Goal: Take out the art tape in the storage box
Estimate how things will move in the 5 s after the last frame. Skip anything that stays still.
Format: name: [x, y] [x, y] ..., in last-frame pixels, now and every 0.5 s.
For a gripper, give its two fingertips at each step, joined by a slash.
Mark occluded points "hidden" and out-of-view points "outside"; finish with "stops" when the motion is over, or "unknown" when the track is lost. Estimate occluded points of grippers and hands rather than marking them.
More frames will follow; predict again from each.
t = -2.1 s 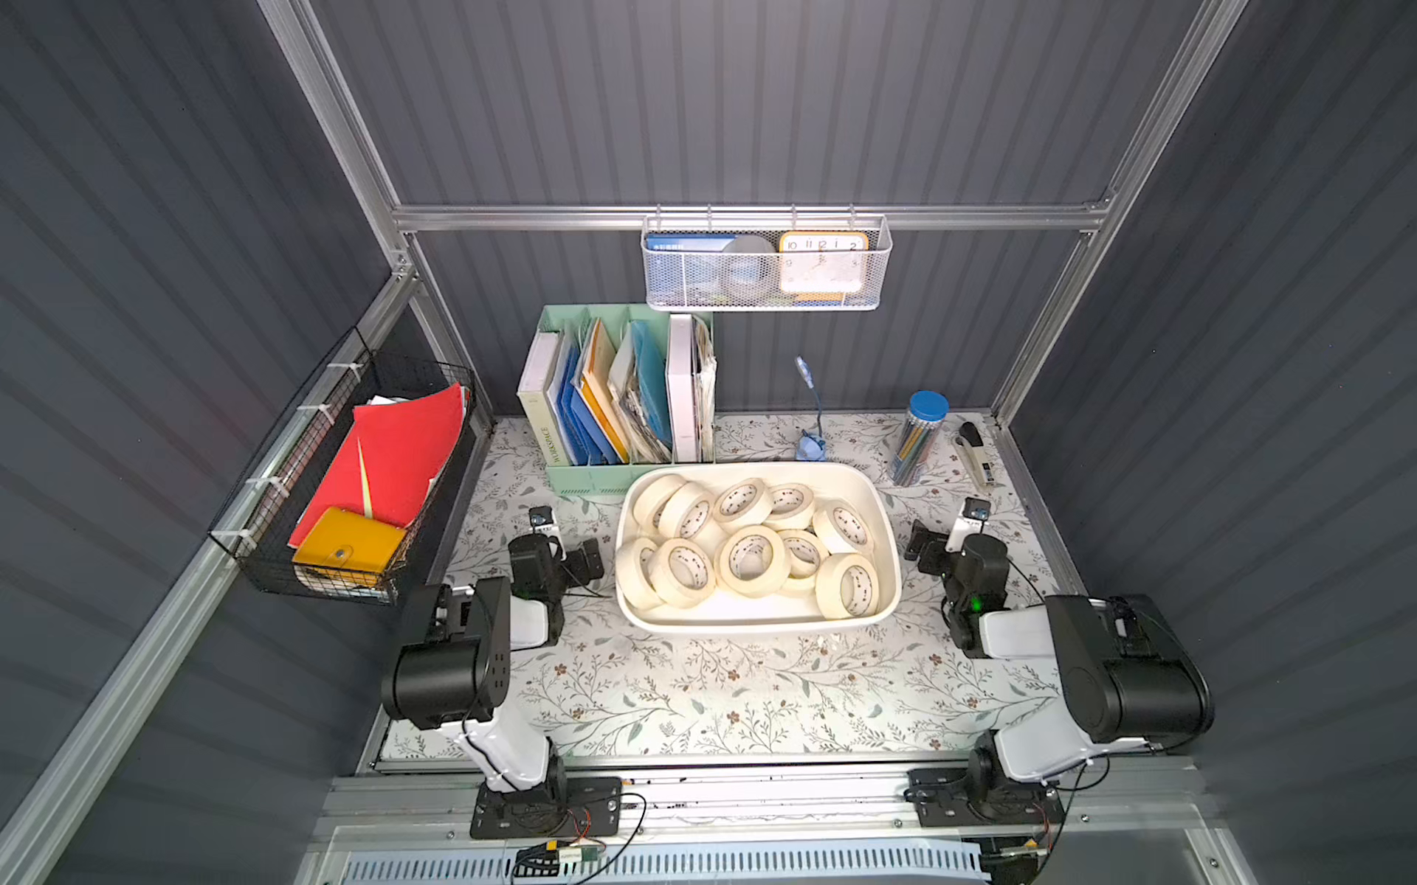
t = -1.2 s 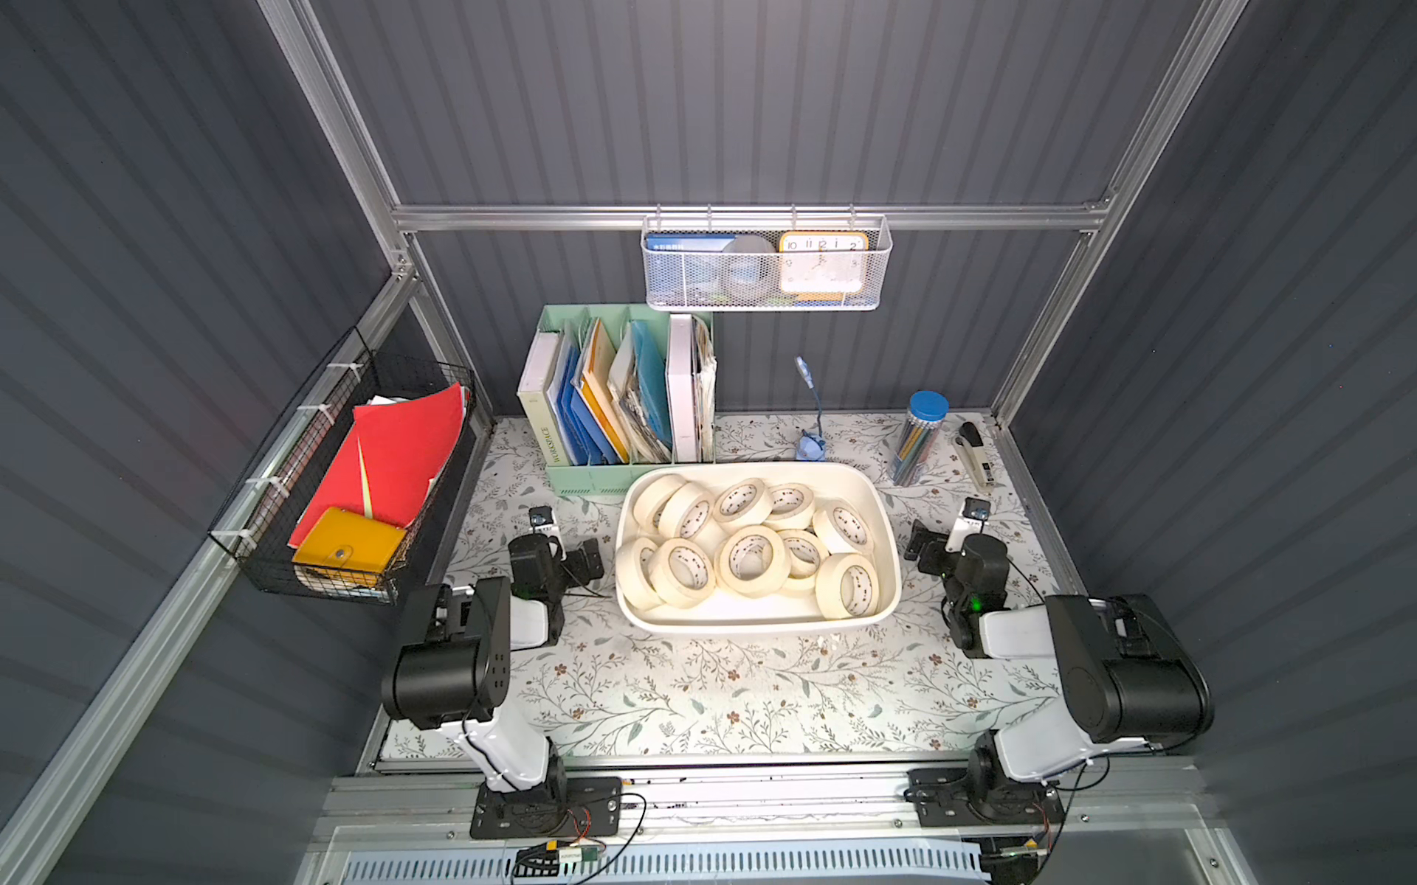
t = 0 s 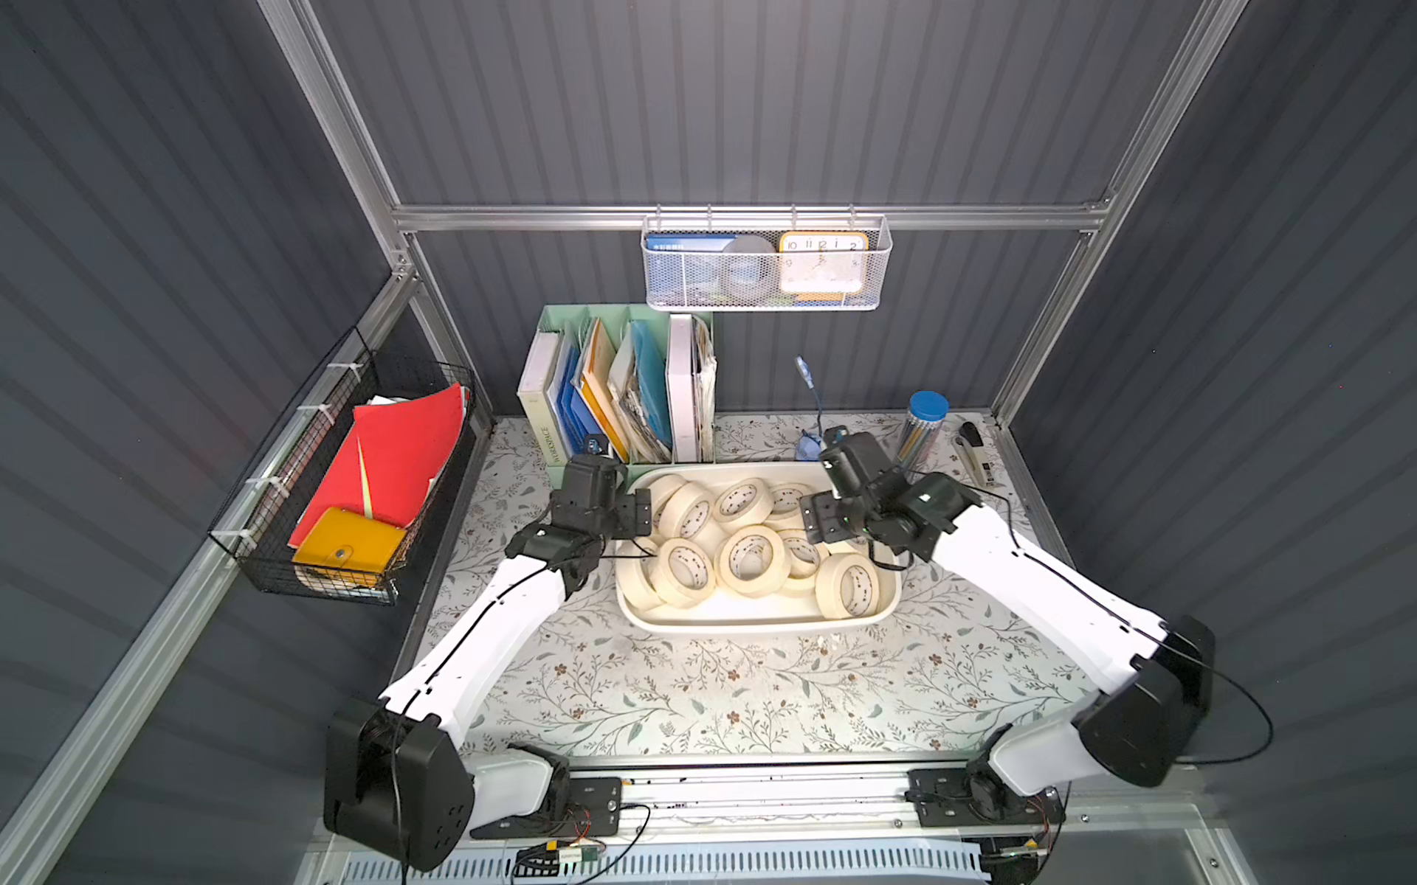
cream masking tape roll: [753, 560] [753, 560] [753, 564] [775, 546] [945, 518] [996, 534] [997, 517] stops
robot's left gripper: [582, 499]/[640, 499] [582, 525]/[640, 523] [576, 527]/[635, 523] [576, 528]/[635, 523] [585, 524]/[643, 519] [589, 534]/[646, 529] stops
robot's right gripper: [806, 515]/[857, 500] [770, 556]/[804, 541] [772, 550]/[784, 546] [799, 536]/[809, 533] [976, 522]/[987, 526] [1019, 543]/[1029, 549] [1017, 527]/[1026, 533] [1009, 491]/[1056, 520] [871, 554]/[918, 558] [817, 588]/[856, 592] [823, 586]/[828, 587]

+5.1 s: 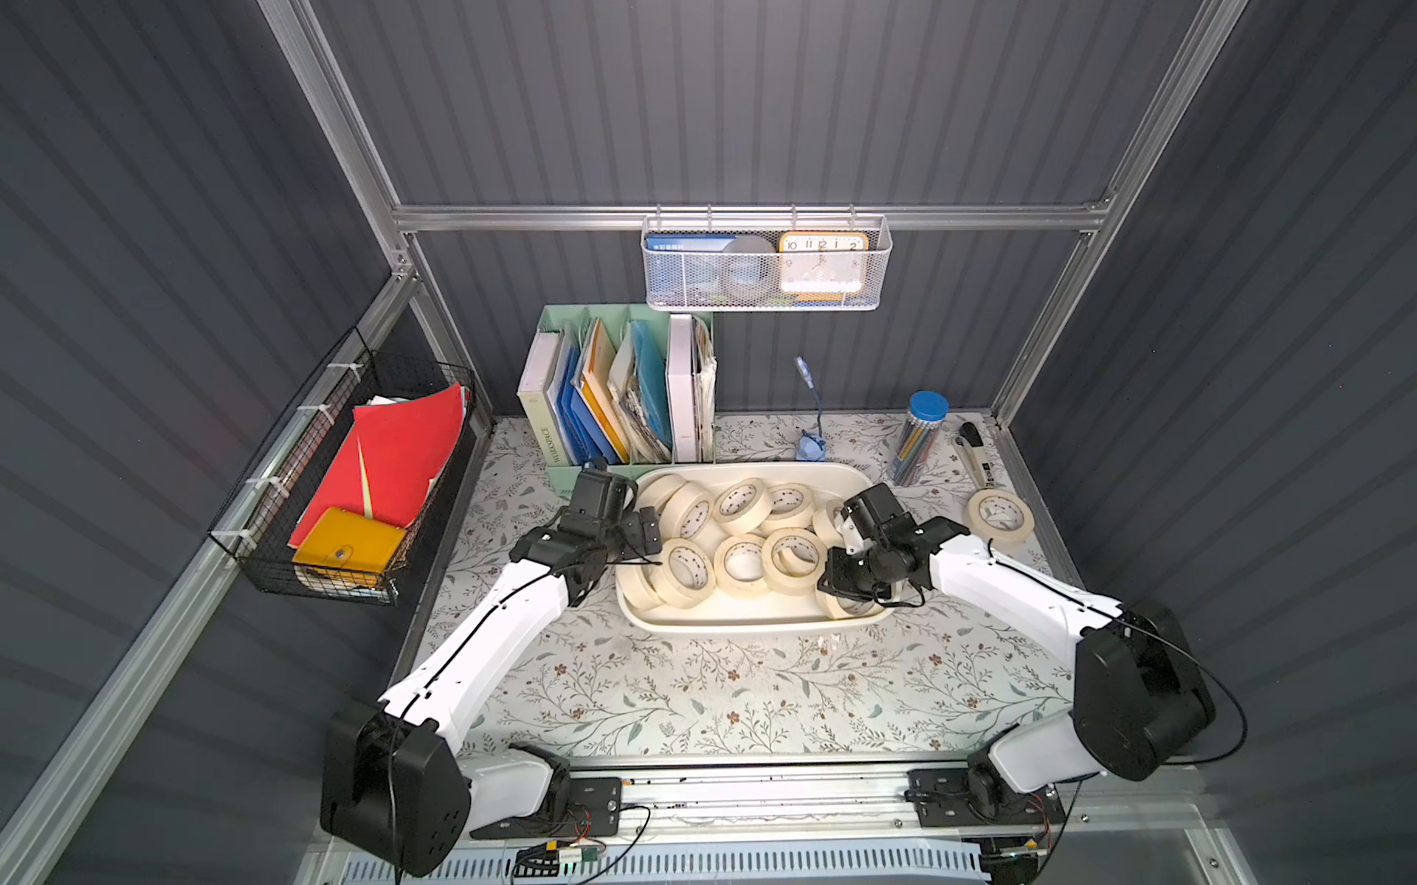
cream masking tape roll: [852, 591] [875, 531] [963, 529] [948, 530] [944, 528] [940, 527] [935, 535] stops
cream masking tape roll: [841, 527] [841, 527] [841, 527] [841, 527] [841, 527] [841, 527] [841, 527] [841, 527] [843, 529] [845, 534] [870, 535]
robot's right gripper: [822, 585]/[829, 587] [842, 517]/[852, 518] [935, 517]/[946, 520] [914, 514]/[924, 517] [908, 525]/[918, 527] [907, 515]/[918, 518] [912, 506]/[937, 511] [834, 532]/[858, 532] [813, 530]/[839, 529] stops

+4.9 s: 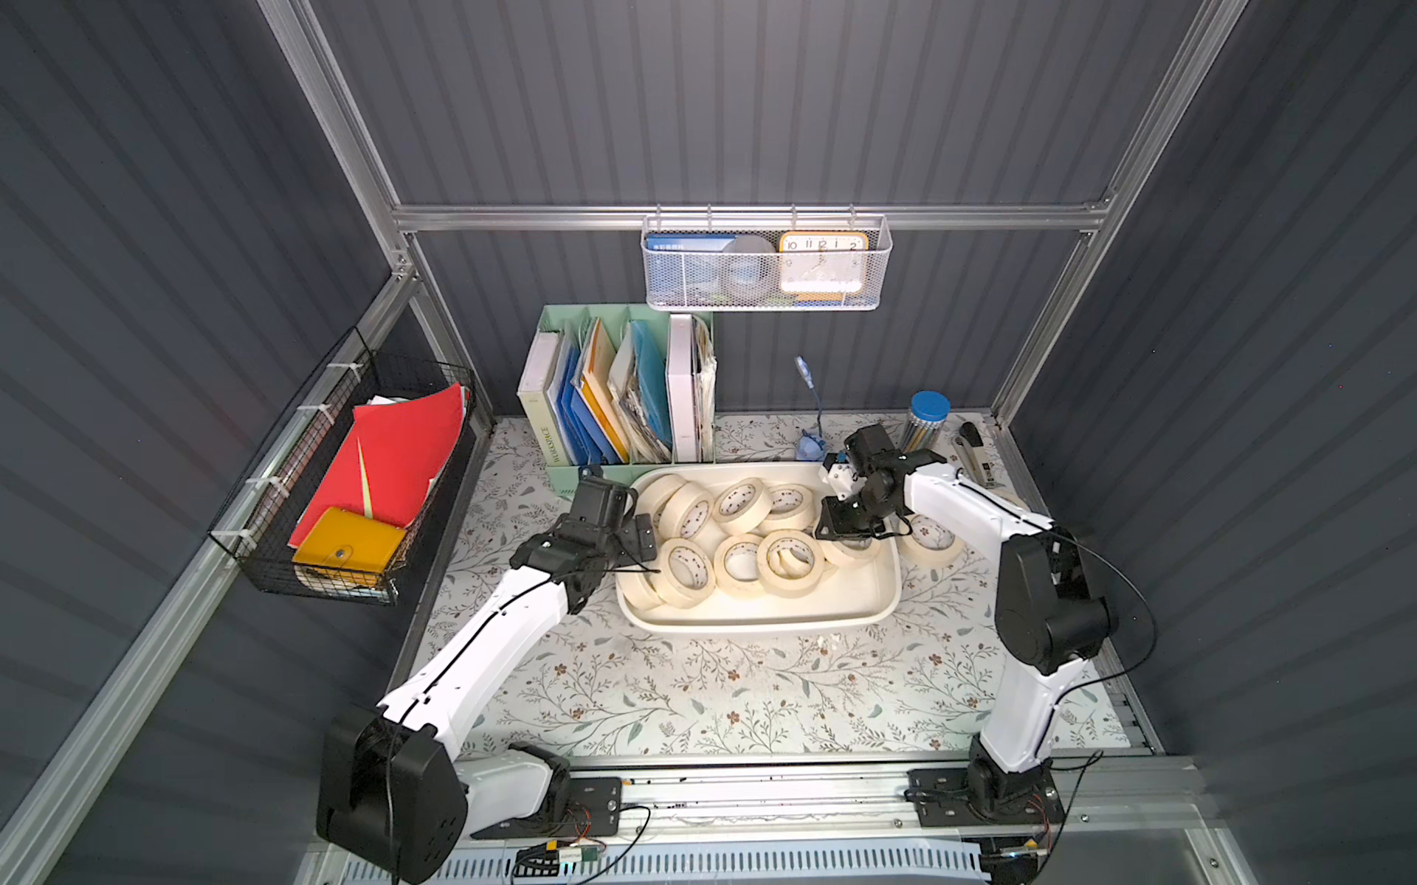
cream masking tape roll: [848, 538] [932, 527] [1054, 615] [1029, 594] [1021, 584] [1021, 582] [1021, 582] hidden [1021, 582] stops
cream masking tape roll: [790, 562] [790, 562] [790, 562] [790, 562] [790, 562] [790, 562] [790, 562] [794, 556] [881, 536] [948, 596] [949, 597]
robot's left gripper: [585, 540]/[642, 530] [595, 539]/[651, 531] [599, 542]/[654, 536] [596, 543]/[652, 538] [610, 532]/[667, 533] [697, 530]/[751, 539] [667, 533]/[725, 539] [607, 564]/[667, 560] [614, 565]/[673, 561] [632, 553]/[689, 551] [631, 546]/[688, 543]
robot's right gripper: [819, 535]/[828, 534] [900, 526]/[913, 526] [1014, 589]/[1027, 597] [995, 564]/[1006, 571] [983, 551]/[1014, 569] [905, 526]/[944, 535] [799, 545]/[831, 545] [812, 553]/[815, 553] [893, 530]/[903, 531] [987, 615]/[998, 620] [975, 606]/[984, 611]

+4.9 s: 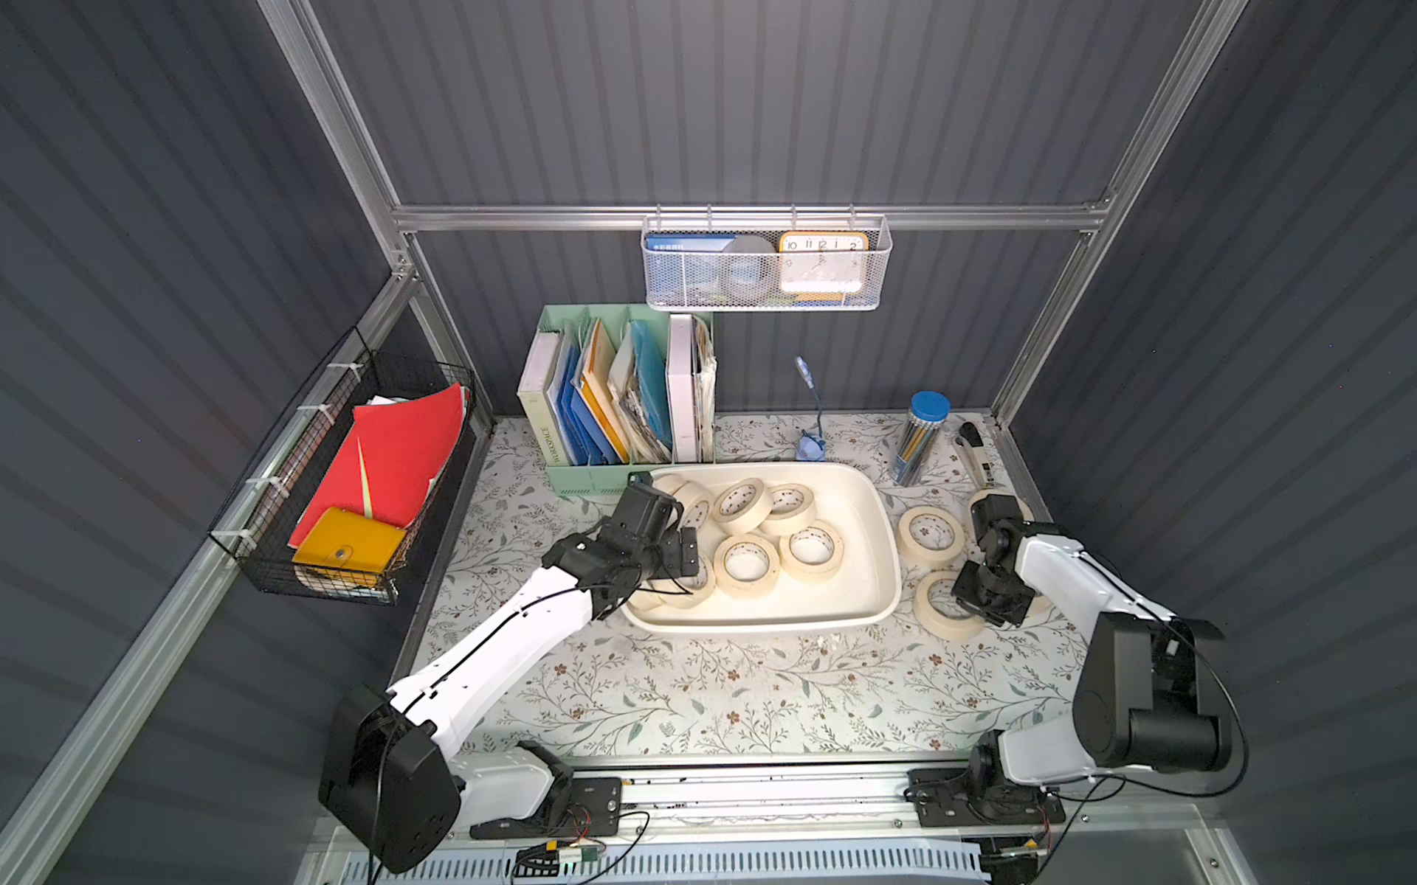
cream masking tape roll: [950, 604] [948, 585] stops
robot's left gripper: [632, 547]/[689, 544] [632, 546]/[689, 543] [634, 543]/[691, 540] [625, 550]/[682, 548] [612, 548]/[660, 548] [616, 557]/[643, 558] [616, 545]/[638, 547] [569, 507]/[595, 505] [529, 553]/[554, 549] [537, 541]/[558, 540] [537, 535]/[556, 526]
robot's right gripper: [976, 612]/[986, 617] [970, 590]/[979, 595] [960, 579]/[989, 594] [904, 549]/[935, 557] [882, 553]/[911, 559] [882, 556]/[911, 561] [883, 556]/[912, 561] [864, 546]/[901, 551] [820, 525]/[863, 527] [816, 530]/[859, 529] [818, 539]/[861, 535]

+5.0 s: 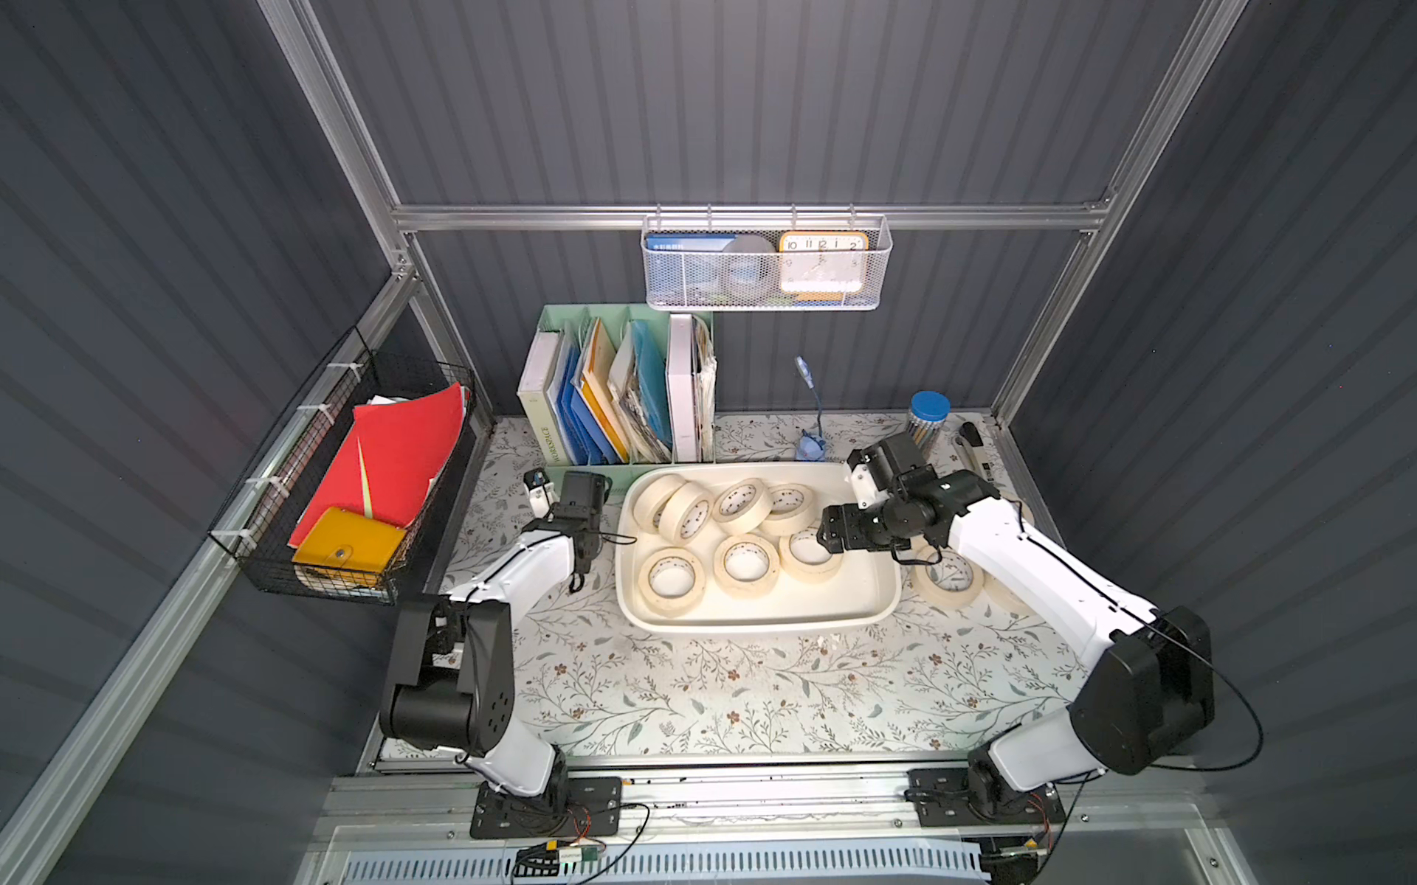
cream masking tape roll: [810, 549] [810, 549] [810, 549] [810, 549] [810, 549] [810, 549] [816, 552] [864, 545] [928, 618] [950, 644] [954, 642]
robot's left gripper: [537, 540]/[556, 532] [528, 567]/[568, 539] [554, 573]/[591, 549] [559, 619]/[589, 592] [543, 583]/[574, 556] [525, 563]/[571, 530] [560, 554]/[615, 539] [567, 512]/[625, 503] [621, 500]/[676, 502] [668, 494]/[721, 503] [727, 501]/[776, 516]
robot's right gripper: [818, 539]/[862, 535] [822, 543]/[865, 539] [823, 543]/[867, 539] [822, 539]/[867, 534] [817, 554]/[858, 550] [816, 545]/[848, 544] [830, 549]/[841, 550] [876, 534]/[889, 534] [971, 644]/[984, 651] [971, 665]/[981, 675] [959, 637]/[999, 667]

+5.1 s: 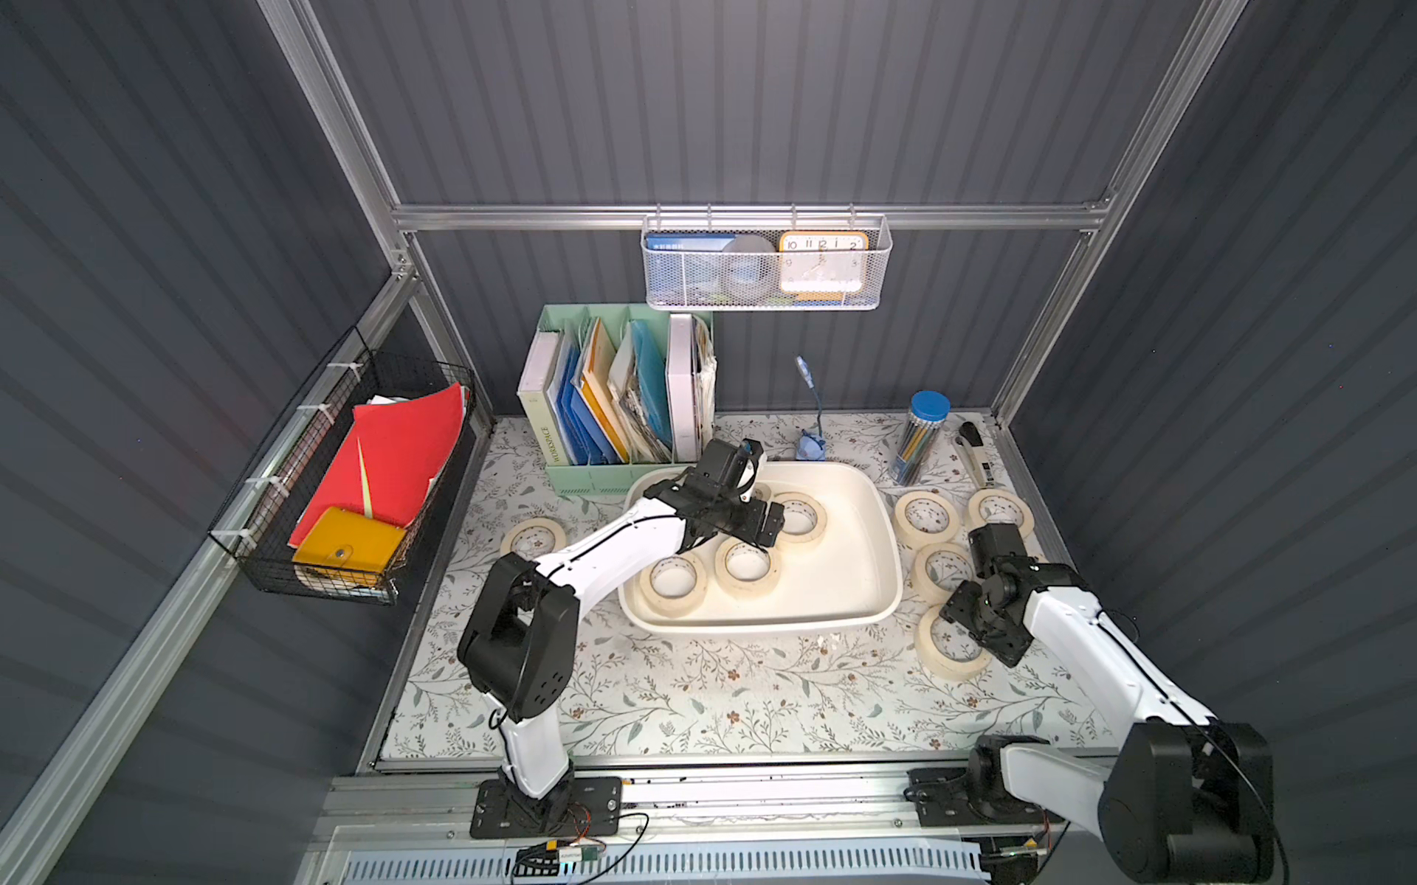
cream masking tape roll: [744, 509] hidden hidden hidden hidden hidden hidden [511, 632] [511, 617] hidden [514, 606]
robot's left gripper: [735, 507]/[782, 523] [757, 510]/[797, 534] [746, 510]/[780, 533] [759, 512]/[767, 518] [762, 472]/[770, 478] [600, 512]/[612, 510] [537, 620]/[545, 612] [534, 595]/[542, 588] [525, 604]/[564, 571] [538, 576]/[587, 548] [601, 544]/[656, 532]
robot's right gripper: [955, 619]/[996, 648] [943, 605]/[986, 629] [936, 610]/[977, 632] [931, 606]/[975, 627] [913, 572]/[957, 588] [887, 556]/[928, 566] [879, 555]/[920, 562] [879, 554]/[920, 561] [847, 538]/[887, 542] [804, 527]/[834, 530] [799, 531]/[823, 532]

